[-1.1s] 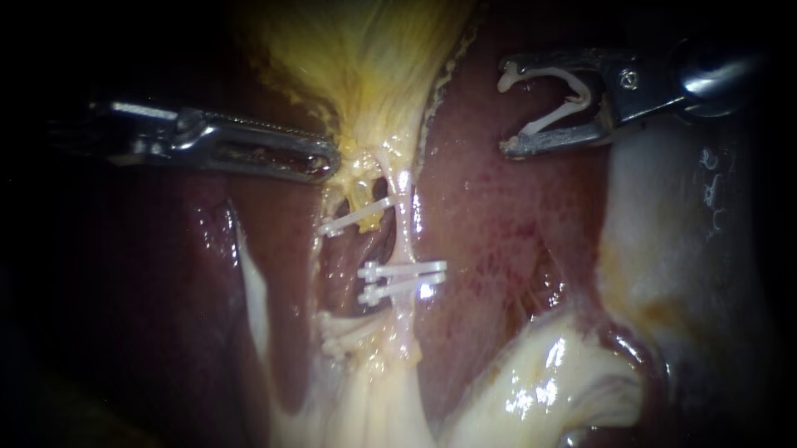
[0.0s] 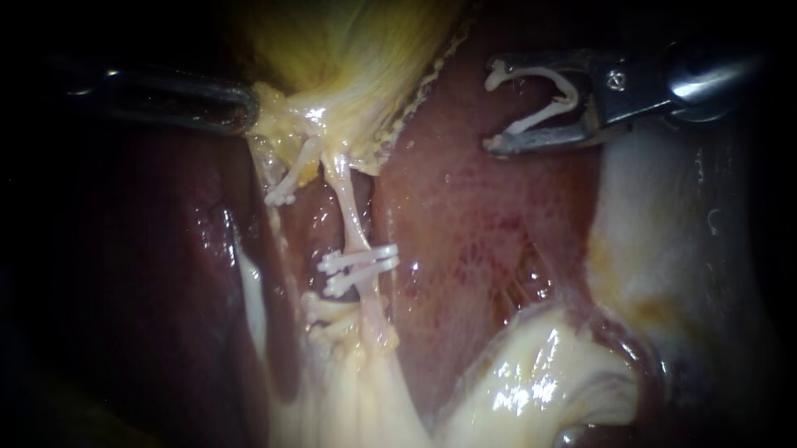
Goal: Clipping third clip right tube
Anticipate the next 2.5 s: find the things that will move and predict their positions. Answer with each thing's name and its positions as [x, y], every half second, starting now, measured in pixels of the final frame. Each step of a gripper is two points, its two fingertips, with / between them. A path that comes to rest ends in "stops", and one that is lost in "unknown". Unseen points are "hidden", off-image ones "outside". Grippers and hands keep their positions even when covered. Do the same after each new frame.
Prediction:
white surgical clip: [536, 100] [476, 148] [418, 189] [380, 203] [355, 195] [335, 189]
right gripper: [488, 63]/[486, 148] [432, 116]/[425, 195] [382, 160]/[369, 232] [343, 181]/[330, 242] [309, 184]/[309, 229] [283, 187]/[291, 219]

